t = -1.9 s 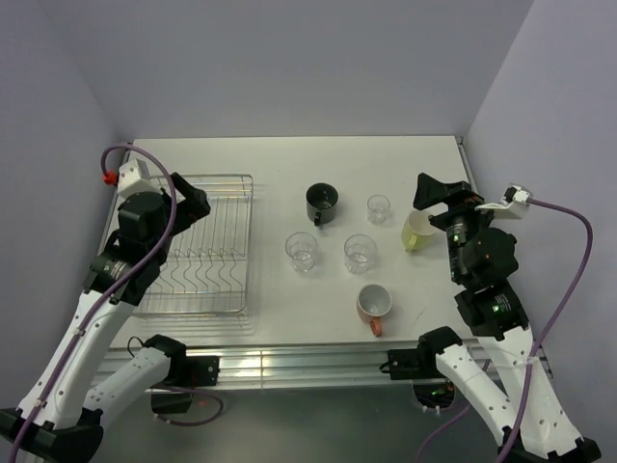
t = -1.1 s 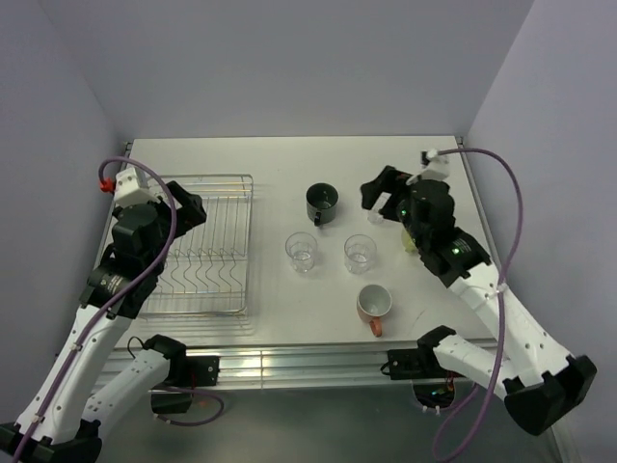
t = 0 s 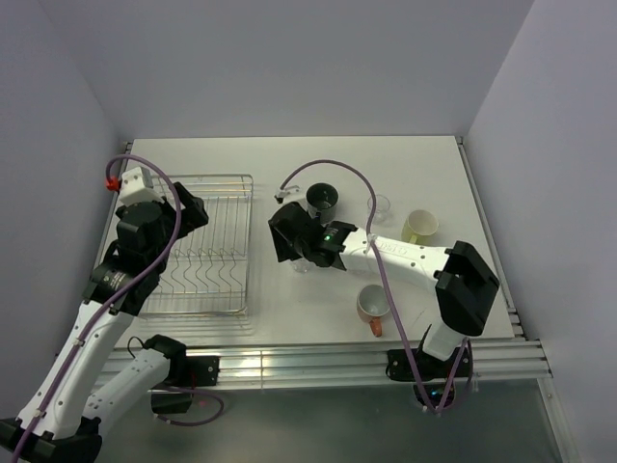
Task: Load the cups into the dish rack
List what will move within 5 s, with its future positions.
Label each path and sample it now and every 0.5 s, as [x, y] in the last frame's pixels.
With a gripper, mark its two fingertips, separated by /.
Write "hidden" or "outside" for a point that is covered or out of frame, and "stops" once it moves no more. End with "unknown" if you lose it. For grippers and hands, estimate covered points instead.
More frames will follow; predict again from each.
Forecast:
clear glass tumbler: [302, 252] [302, 252] [300, 250] [298, 206] [286, 207] [276, 212] [275, 209] [276, 208] [275, 206] [267, 192] [209, 179]
robot's left gripper: [164, 214]/[199, 199] [165, 214]/[200, 199] [169, 214]/[204, 200] [214, 194]/[242, 186] [258, 189]/[272, 191] [267, 201]/[273, 212] [266, 204]/[270, 219] [268, 206]/[272, 215] [269, 205]/[273, 211] [259, 195]/[269, 199] [190, 175]/[211, 163]
robot's right gripper: [279, 249]/[295, 243] [283, 254]/[292, 250] [287, 250]/[287, 250] [301, 185]/[301, 185] [290, 202]/[290, 202] [287, 201]/[287, 201] [288, 198]/[288, 198] [288, 197]/[288, 197] [289, 194]/[289, 194] [301, 184]/[308, 185] [335, 184]/[352, 188]

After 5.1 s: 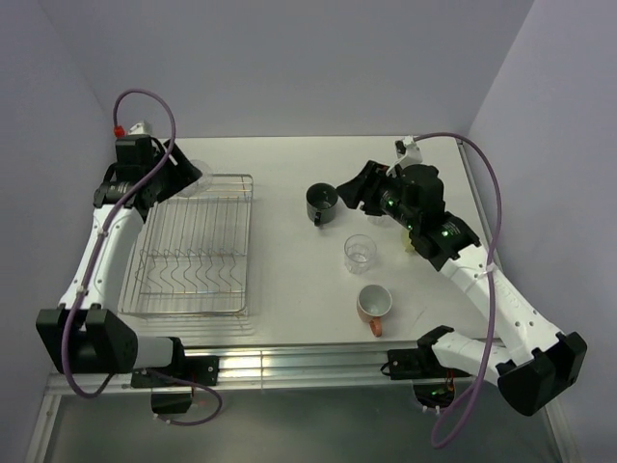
clear glass tumbler: [188, 176] [161, 191] [162, 195] [165, 198] [168, 200] [168, 201] [168, 205] stops
robot's left gripper: [177, 186]/[198, 172] [147, 202]/[168, 188] [152, 204]/[172, 191] [155, 206]/[175, 193] [158, 205]/[178, 192] [159, 205]/[178, 191] [155, 213]/[179, 198] [151, 208]/[176, 192] [135, 188]/[163, 170] [184, 169]/[215, 159] [191, 180]/[221, 171]
robot's right gripper: [338, 188]/[356, 192] [339, 196]/[358, 199] [336, 199]/[356, 202] [335, 200]/[354, 203] [334, 200]/[354, 203] [332, 202]/[352, 205] [331, 204]/[350, 206] [330, 205]/[349, 208] [328, 198]/[349, 200] [312, 192]/[330, 192] [304, 199]/[320, 198]

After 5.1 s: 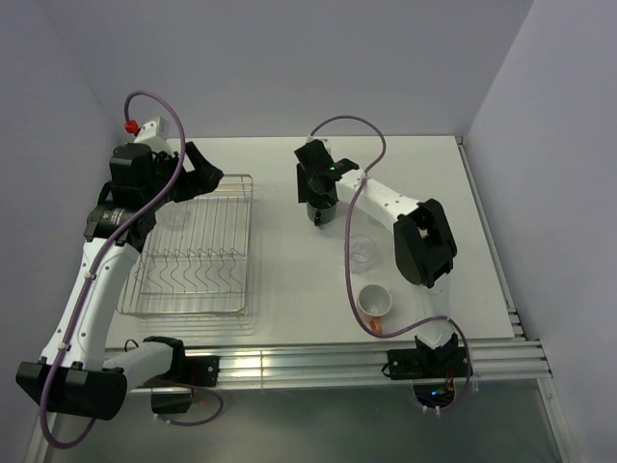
dark green mug: [322, 203] [322, 206] [317, 203] [310, 197] [303, 191] [300, 188] [299, 186] [300, 186] [302, 188] [306, 194] [293, 193]
robot's left gripper: [191, 180]/[221, 172] [195, 187]/[223, 179] [217, 191]/[240, 183] [246, 181]/[257, 178] [270, 186]/[276, 184] [285, 183]/[286, 184] [288, 183]/[288, 185] [293, 185]/[294, 186] [294, 185]/[295, 186] [299, 195]/[302, 194] [283, 194]/[289, 191]
robot's right gripper: [304, 200]/[320, 199] [311, 206]/[312, 206] [310, 200]/[311, 200] [303, 190]/[304, 190] [300, 185]/[300, 185] [301, 180]/[301, 180] [301, 180]/[301, 180] [302, 181]/[302, 181] [302, 180]/[302, 180] [301, 179]/[303, 179] [306, 175]/[313, 176]

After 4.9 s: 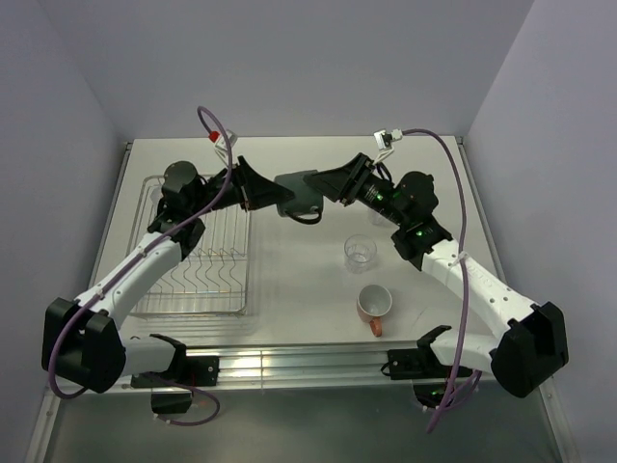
dark green mug: [299, 196] [268, 182] [206, 181] [201, 191] [198, 200] [201, 208] [202, 209] [202, 209] [200, 206] [200, 205] [204, 210]
robot's left gripper: [286, 195]/[292, 192] [252, 184]/[263, 178] [184, 186]/[215, 175] [175, 194]/[208, 187] [179, 200]/[211, 195] [183, 207]/[214, 202] stops
robot's right gripper: [306, 175]/[311, 176] [314, 175]/[324, 178] [318, 174]/[332, 178] [315, 182]/[328, 186] [314, 185]/[328, 189] [312, 186]/[326, 190] [311, 188]/[325, 192] [311, 187]/[326, 191] [309, 188]/[327, 192] stops

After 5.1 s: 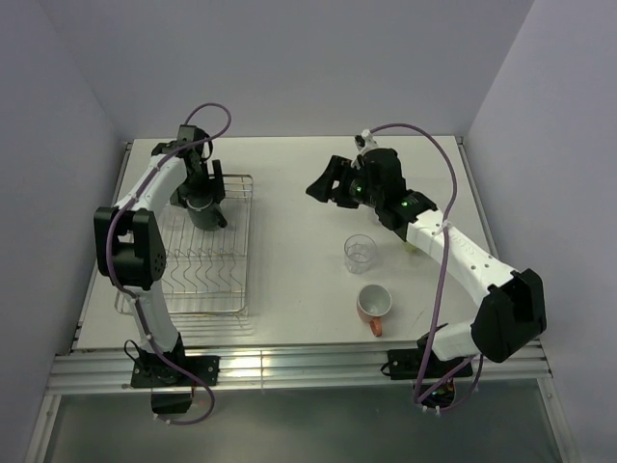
robot's right gripper: [307, 190]/[326, 194] [288, 196]/[309, 196] [274, 204]/[294, 201] [227, 226]/[242, 218] [204, 212]/[218, 204] [211, 217]/[225, 209] [214, 217]/[221, 213] stops

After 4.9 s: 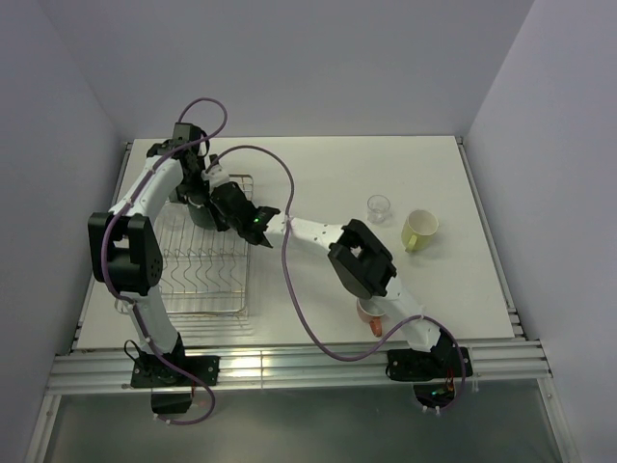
clear glass tumbler: hidden hidden hidden hidden hidden [360, 254] [360, 254] [360, 254] [361, 258] [340, 237] [308, 202]
robot's left gripper: [186, 202]/[218, 196] [184, 195]/[217, 188] [178, 189]/[212, 181] [177, 190]/[211, 182] [174, 178]/[208, 170] [179, 175]/[213, 165] [200, 171]/[236, 166] [202, 175]/[237, 170] [204, 182]/[239, 177] [211, 186]/[245, 181] [248, 183]/[264, 181]
robot's right gripper: [214, 216]/[217, 214] [213, 216]/[218, 213] [202, 212]/[213, 207] [199, 214]/[213, 206] [210, 216]/[227, 208] [268, 184]/[294, 180] [349, 214]/[370, 217] [335, 250]/[355, 250] [340, 257]/[353, 258] [339, 243]/[339, 243] [297, 183]/[297, 183]

